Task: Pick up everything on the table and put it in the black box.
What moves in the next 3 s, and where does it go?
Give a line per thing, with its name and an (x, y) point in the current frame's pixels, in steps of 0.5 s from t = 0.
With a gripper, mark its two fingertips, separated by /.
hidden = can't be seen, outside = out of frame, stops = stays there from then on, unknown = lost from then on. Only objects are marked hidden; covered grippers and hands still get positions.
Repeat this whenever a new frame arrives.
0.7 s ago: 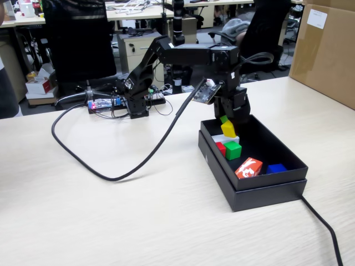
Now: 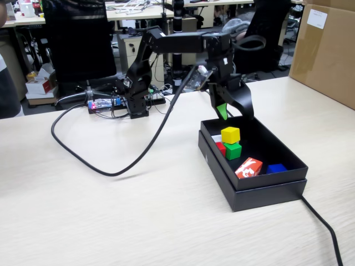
robot gripper: (226, 120)/(251, 119) (165, 116)/(174, 105) (145, 137)/(151, 128) (146, 142)/(149, 129) (148, 141)/(149, 124) stops

